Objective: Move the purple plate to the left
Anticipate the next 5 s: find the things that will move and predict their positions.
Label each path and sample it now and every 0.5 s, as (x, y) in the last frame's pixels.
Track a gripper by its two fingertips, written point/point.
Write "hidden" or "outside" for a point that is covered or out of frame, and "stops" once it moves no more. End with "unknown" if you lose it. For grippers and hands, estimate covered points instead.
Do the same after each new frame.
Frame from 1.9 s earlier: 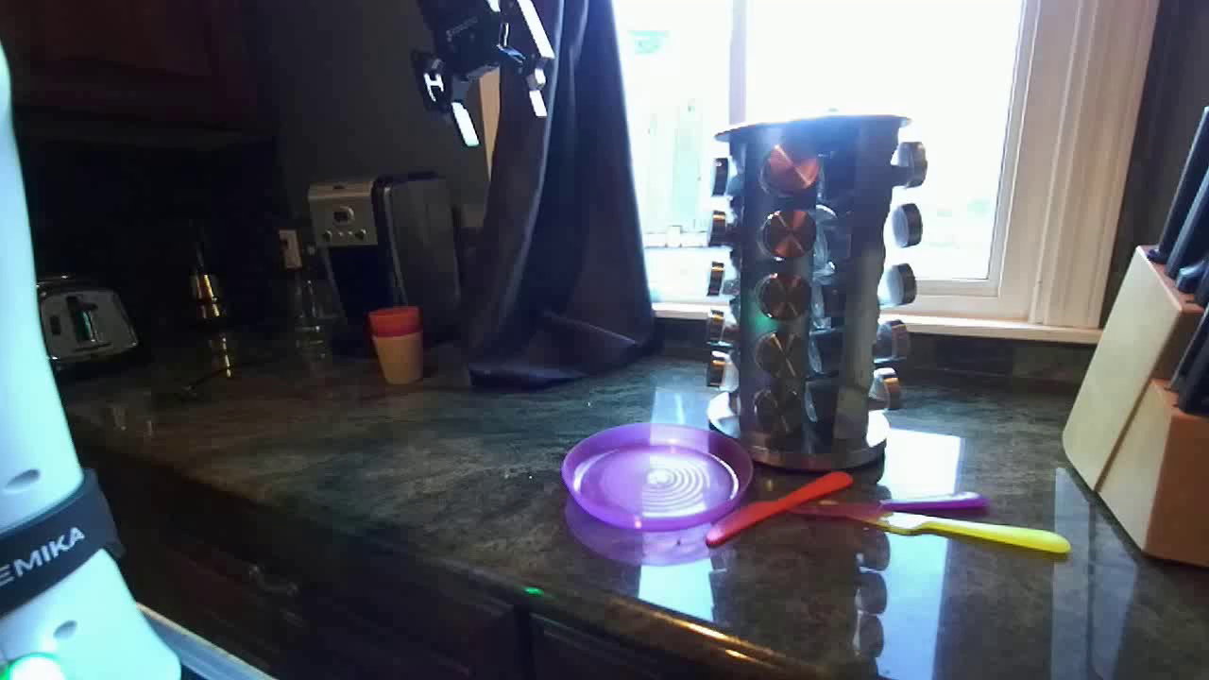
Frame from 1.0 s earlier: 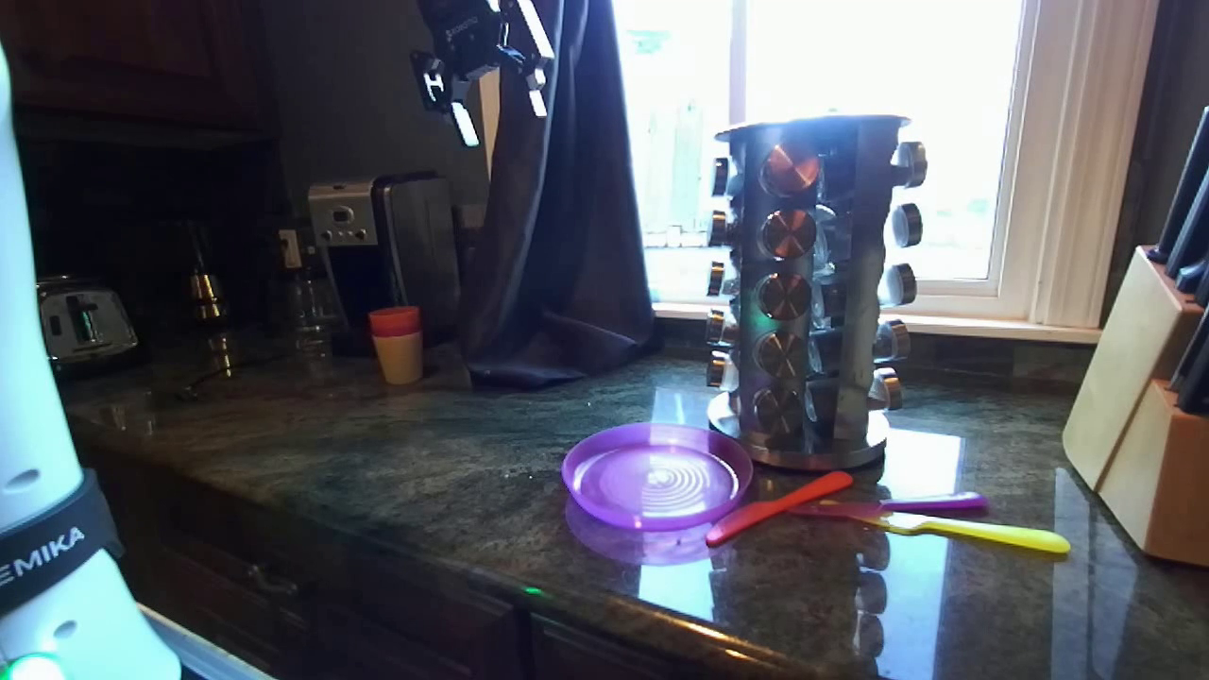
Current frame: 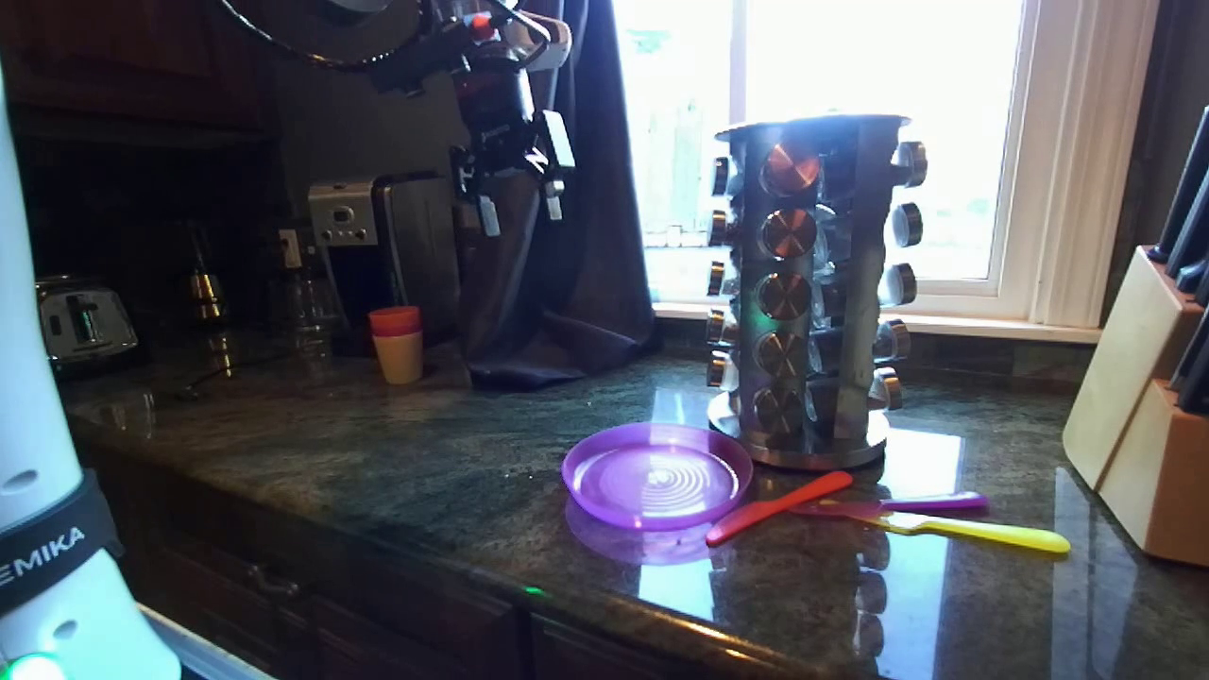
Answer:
purple plate: (657, 476) (657, 476) (657, 476) (657, 476) (657, 476) (657, 476) (657, 476) (657, 476) (654, 472) (649, 468) (630, 460)
gripper: (552, 219)/(495, 233) (581, 289)/(526, 295) (595, 344)/(546, 343) (607, 377)/(565, 371) (616, 395)/(575, 388) (620, 392)/(578, 385) (637, 405)/(596, 395) (635, 425)/(606, 417) (625, 431)/(619, 430) (623, 432)/(618, 431) (588, 426)/(585, 426)

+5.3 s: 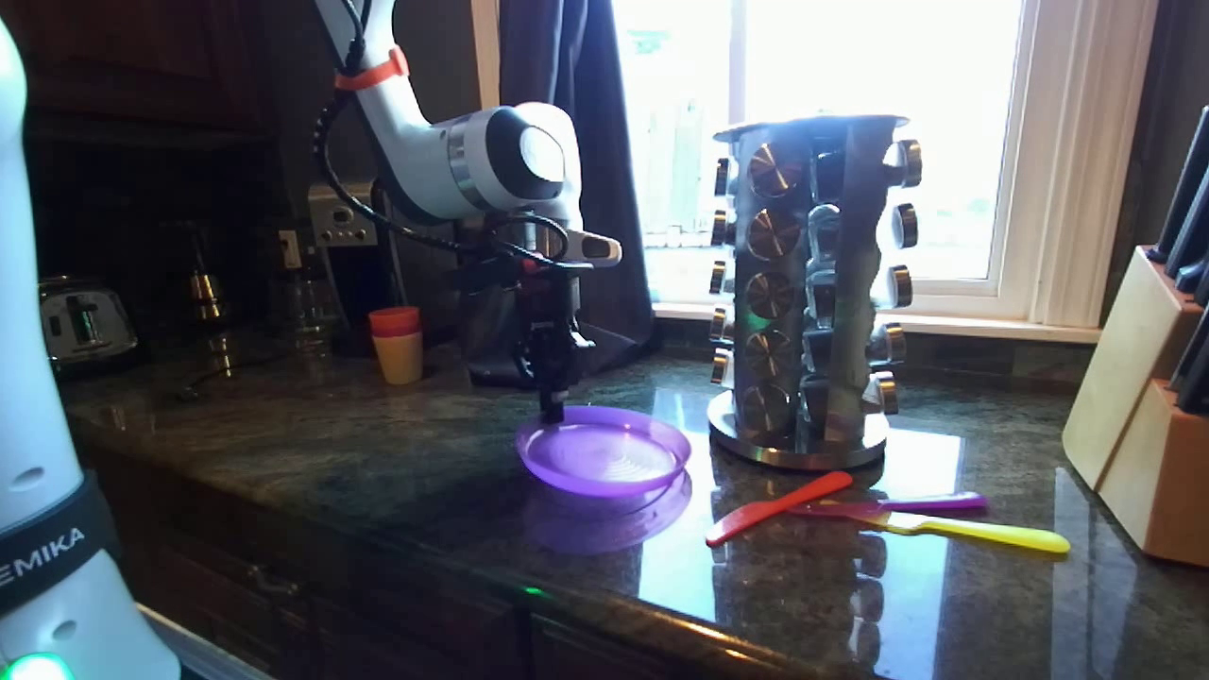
purple plate: (603, 451) (587, 427) (546, 376) (507, 339) (489, 327) (486, 327) (425, 351) (383, 363) (356, 367) (332, 364) (310, 357)
gripper: (556, 420)/(553, 420) (529, 402)/(526, 402) (484, 370)/(481, 371) (443, 344)/(441, 346) (428, 337)/(425, 338) (427, 336)/(424, 338) (355, 359)/(352, 360) (321, 369)/(317, 371) (293, 370)/(290, 371) (271, 360)/(268, 361) (251, 360)/(248, 361)

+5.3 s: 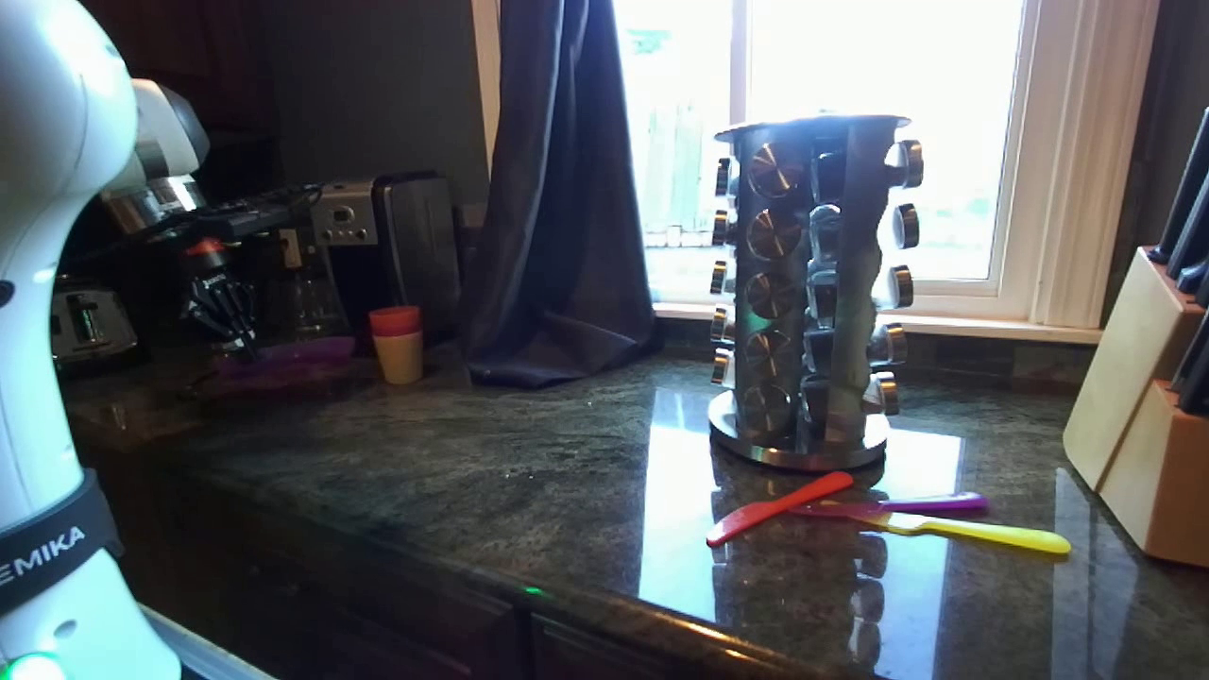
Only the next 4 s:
gripper: (255, 356)/(254, 357) (263, 356)/(262, 357) (280, 360)/(279, 362) (296, 377)/(295, 378) (300, 378)/(301, 383) (295, 366)/(296, 388) (277, 332)/(255, 362) (279, 330)/(225, 357) (270, 325)/(201, 345)

